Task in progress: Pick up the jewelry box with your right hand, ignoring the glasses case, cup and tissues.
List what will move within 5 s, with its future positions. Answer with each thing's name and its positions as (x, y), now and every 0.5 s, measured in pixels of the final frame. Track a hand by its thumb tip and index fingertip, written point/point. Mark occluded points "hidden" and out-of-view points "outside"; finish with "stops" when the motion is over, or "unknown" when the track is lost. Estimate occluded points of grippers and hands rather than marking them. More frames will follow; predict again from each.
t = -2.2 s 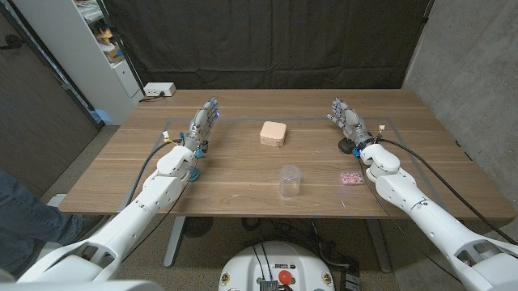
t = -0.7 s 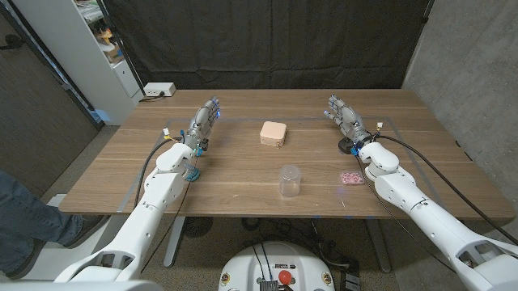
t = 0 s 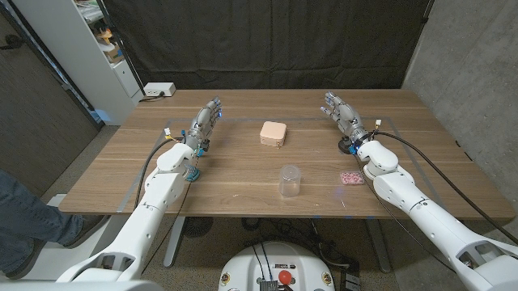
right robot hand: (321, 107)/(328, 92) (316, 105)/(322, 89) (312, 102)/(317, 86) (308, 100)/(312, 85) (303, 99)/(307, 83) (301, 98)/(303, 83) (298, 97)/(298, 83) (295, 95)/(294, 83) (290, 93)/(289, 82) (284, 95)/(285, 83) (279, 99)/(280, 84)

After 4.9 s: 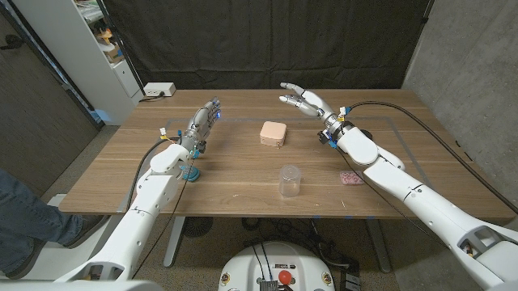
right robot hand: (280, 98)/(281, 84) (276, 103)/(278, 85) (274, 107)/(276, 85) (273, 111)/(275, 84) (272, 115)/(274, 85) (272, 118)/(272, 88) (270, 120)/(270, 89) (269, 122)/(268, 90) (268, 123)/(266, 91) stops

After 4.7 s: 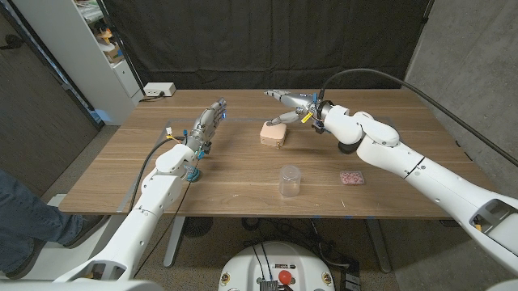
right robot hand: (267, 124)/(264, 93) (265, 125)/(262, 95) (266, 126)/(262, 96) (267, 127)/(263, 97) (267, 128)/(264, 98) (268, 130)/(264, 100) (269, 132)/(266, 102) (270, 134)/(268, 104) (271, 135)/(269, 106) (272, 137)/(271, 108) (272, 139)/(271, 112)

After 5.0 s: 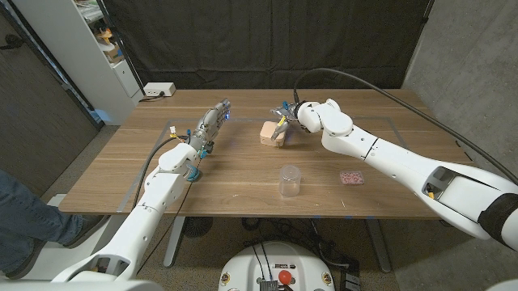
right robot hand: (272, 139)/(271, 112) (272, 141)/(271, 114) (270, 142)/(269, 115) (269, 144)/(268, 117) stops

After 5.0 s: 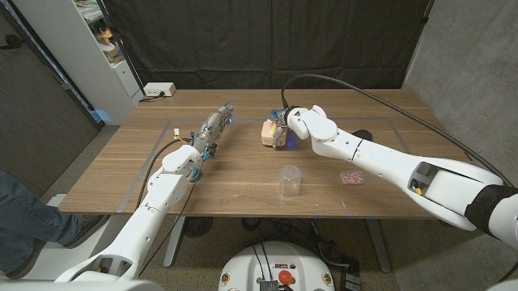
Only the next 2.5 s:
peach square jewelry box: (274, 133) (272, 130) (270, 125) (270, 120) (269, 114) (266, 107)
right robot hand: (274, 147)/(269, 120) (272, 144)/(266, 117) (271, 139)/(266, 113) (270, 134)/(265, 107) (270, 129)/(265, 101) (267, 123)/(262, 95)

